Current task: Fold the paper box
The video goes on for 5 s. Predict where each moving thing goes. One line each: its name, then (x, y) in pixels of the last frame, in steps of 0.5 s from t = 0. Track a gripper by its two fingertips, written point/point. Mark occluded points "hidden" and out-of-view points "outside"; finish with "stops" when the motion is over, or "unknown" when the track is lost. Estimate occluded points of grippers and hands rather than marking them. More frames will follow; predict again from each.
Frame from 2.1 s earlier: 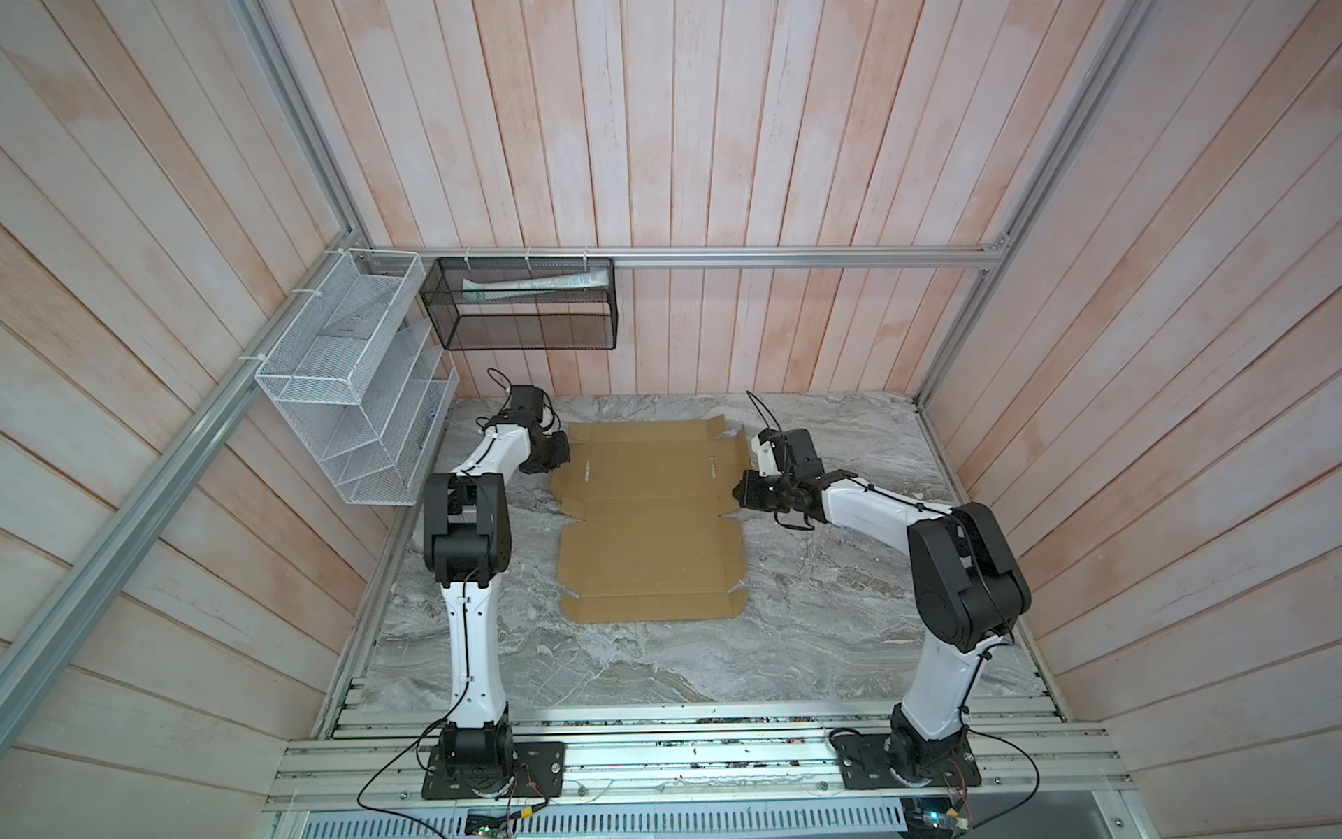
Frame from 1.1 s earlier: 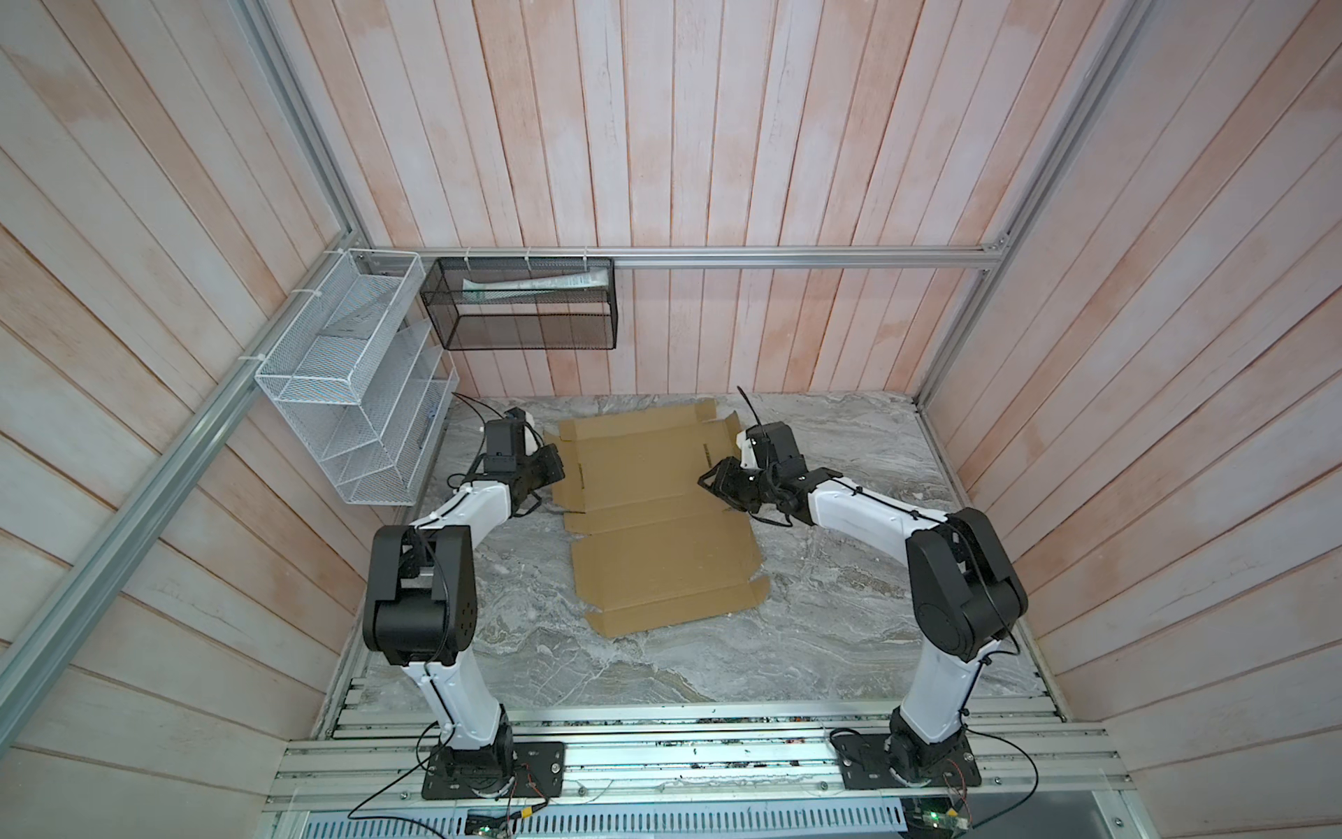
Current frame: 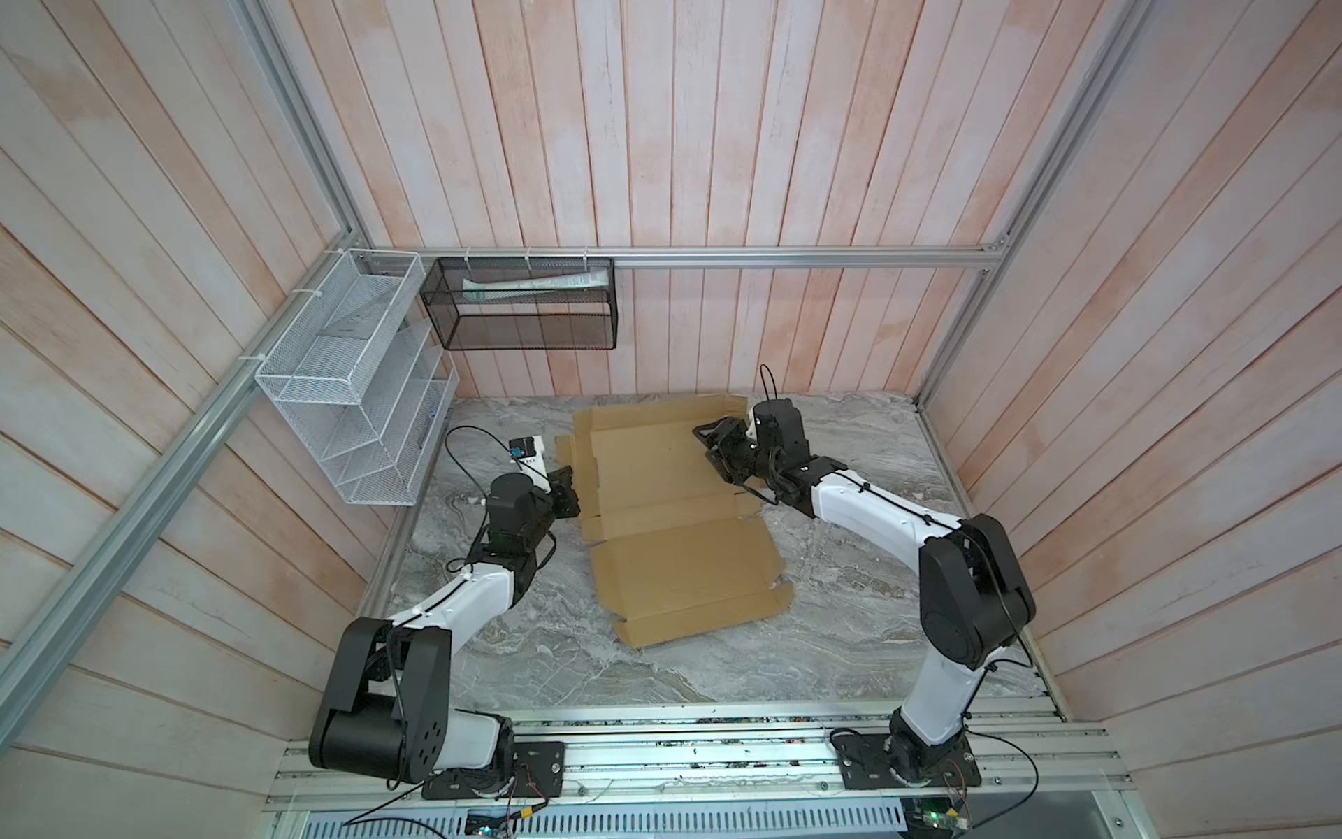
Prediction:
brown cardboard box blank: (673, 518) (679, 519) (683, 520) (682, 522) (681, 521) (685, 524) (687, 526) stops
robot's right gripper: (696, 430)/(706, 450) (700, 408)/(706, 432) (711, 392)/(714, 418) (710, 391)/(713, 418) (710, 394)/(713, 416) (709, 403)/(710, 418) (702, 411)/(703, 425) (699, 415)/(699, 418) stops

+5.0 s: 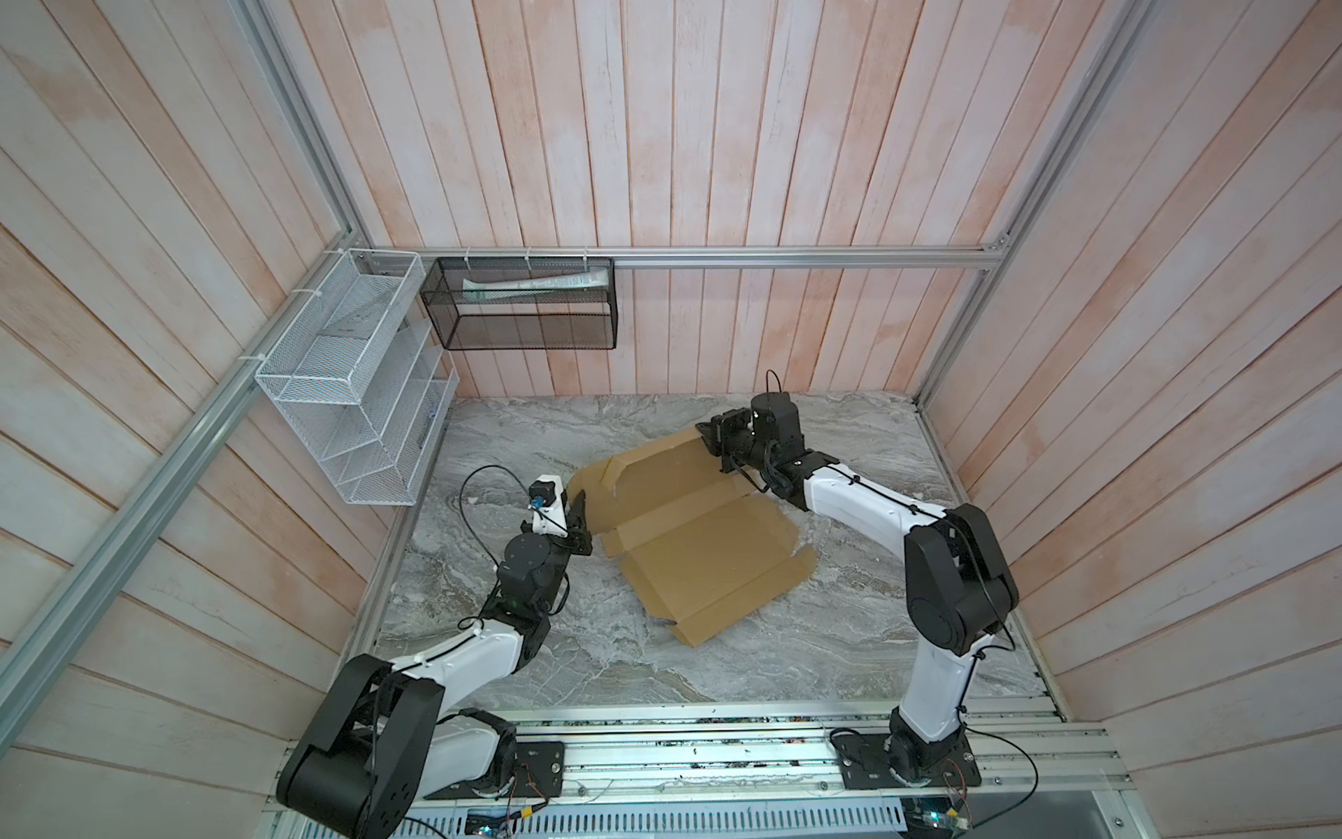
brown cardboard box blank: (692, 531) (693, 525) (697, 524) (701, 522) (702, 517) (702, 513) (702, 510) (702, 507) (703, 506) (707, 510) (710, 514)
robot's left gripper: (567, 491)/(583, 493) (563, 498)/(581, 499) (556, 520)/(578, 519) (543, 532)/(564, 529) (540, 530)/(564, 527) (565, 537)/(585, 536) (595, 530)/(613, 533) (599, 531)/(616, 533) (607, 533)/(623, 536) stops

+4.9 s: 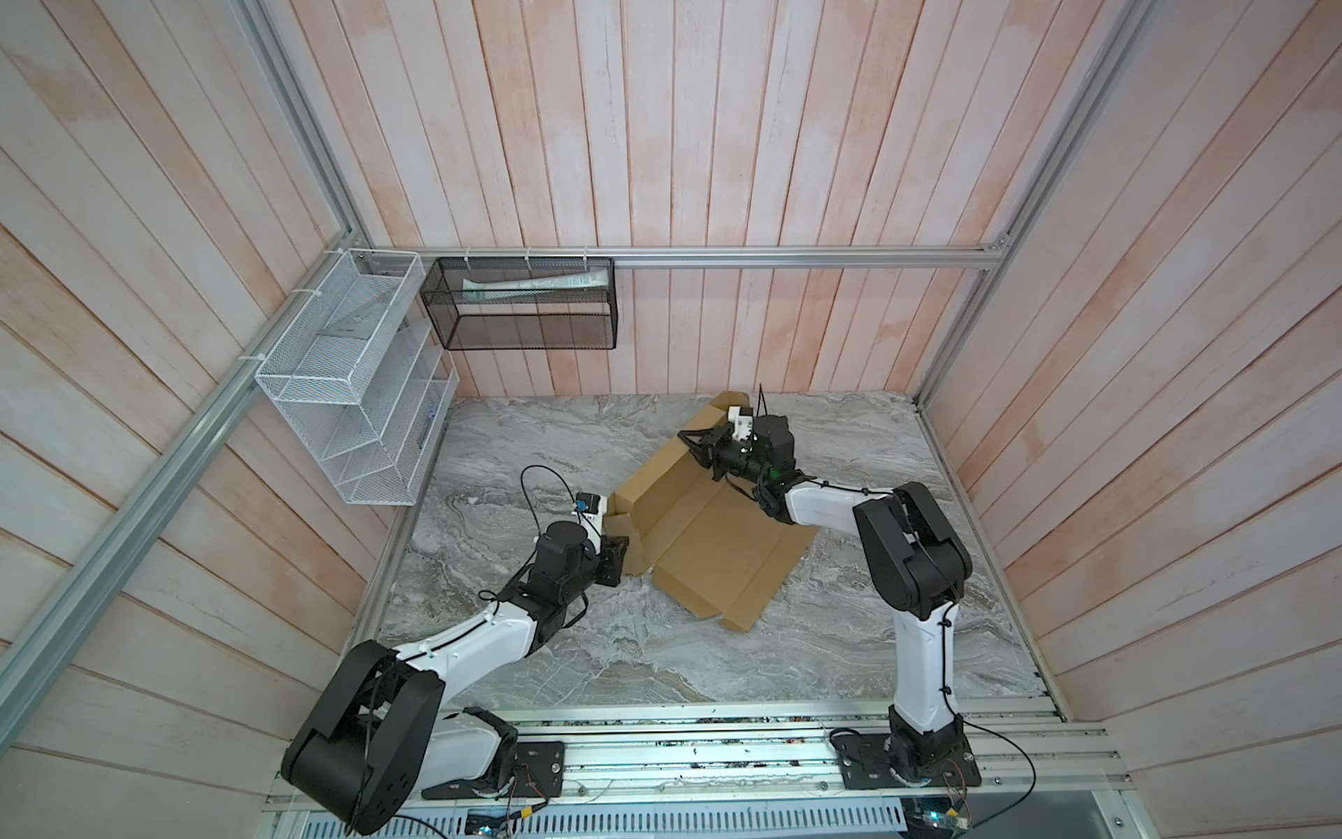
robot's left gripper: (611, 538)/(627, 540) (605, 530)/(625, 532) (602, 537)/(628, 542) (596, 550)/(625, 556) (595, 561)/(623, 565) (597, 568)/(622, 570) (603, 576)/(625, 577) (622, 566)/(636, 567) (626, 564)/(639, 566) (616, 575)/(627, 574) (620, 574)/(625, 574)

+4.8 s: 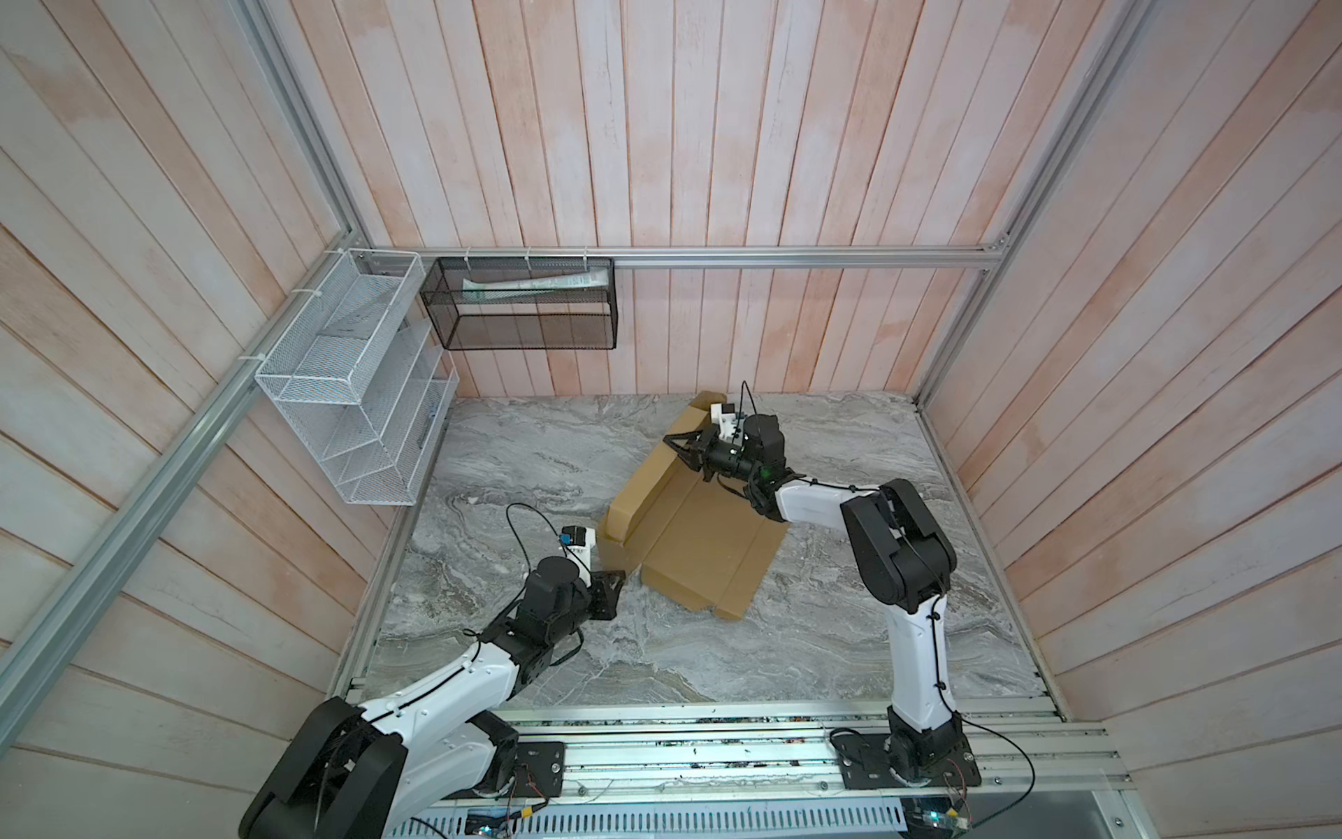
robot's left gripper: (615, 575)/(624, 575) (627, 570)/(628, 570) (633, 567)/(634, 567) (640, 570)/(643, 571) (625, 566)/(632, 567) (616, 555)/(623, 557) (591, 544)/(614, 548) (596, 537)/(617, 541) (608, 527)/(625, 533) (614, 525)/(630, 531) (624, 517)/(640, 523)

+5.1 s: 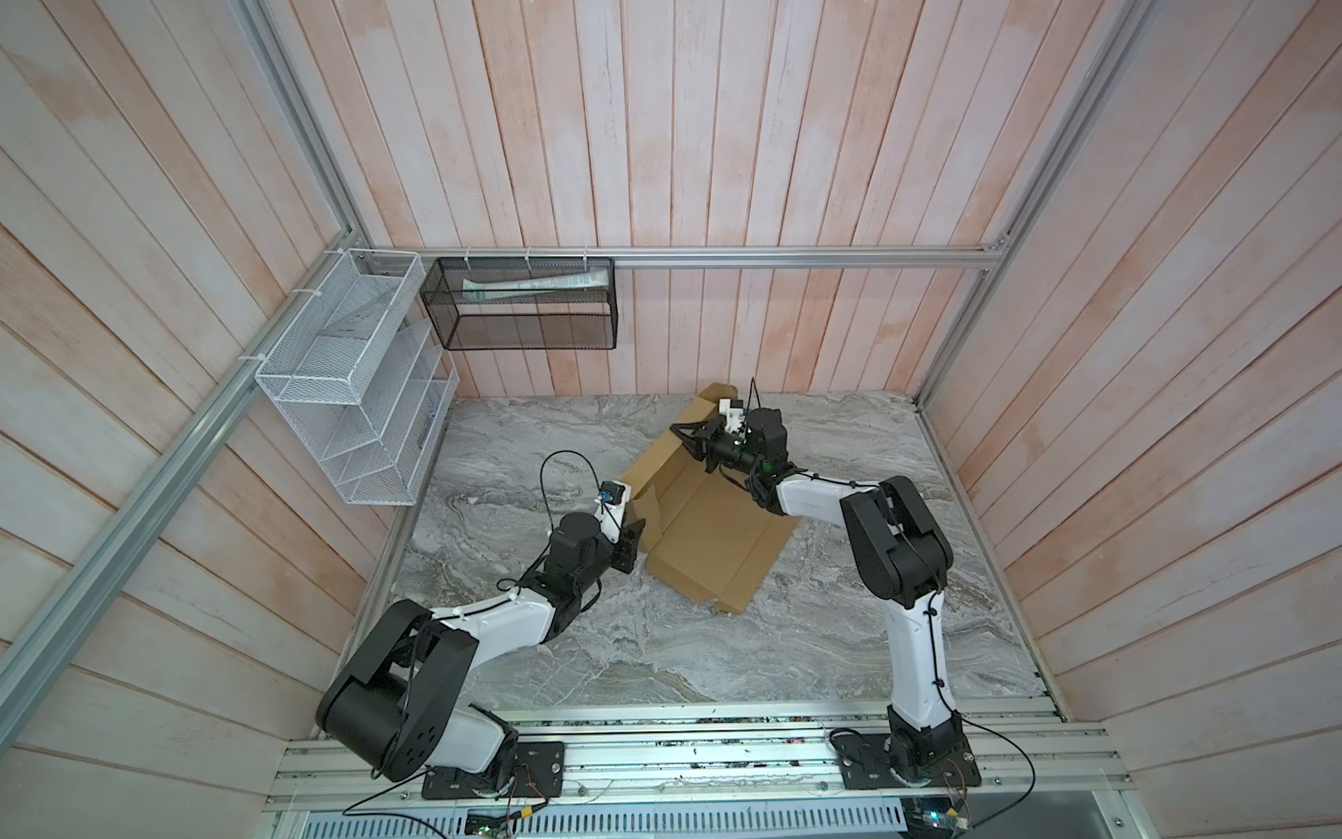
brown cardboard box blank: (711, 505) (721, 503) (721, 505) (717, 504) (713, 502) (709, 499) (708, 507) (707, 514) (704, 519) (705, 529) (708, 537)
robot's left gripper: (628, 515)/(644, 522) (634, 509)/(653, 513) (628, 504)/(642, 505) (626, 502)/(631, 502) (626, 500)/(627, 500) (622, 495)/(623, 495) (618, 496)/(619, 496) (614, 492)/(614, 492) (610, 490)/(610, 490) (618, 487)/(619, 487) (627, 489)/(628, 489)
robot's right gripper: (673, 428)/(673, 428) (684, 426)/(685, 426) (692, 429)/(692, 429) (696, 428)/(696, 428) (696, 427)/(696, 427) (685, 431)/(685, 437) (692, 423)/(694, 440) (705, 432)/(710, 452) (713, 444)/(724, 459) (718, 461)/(735, 471) (698, 421)/(707, 424)

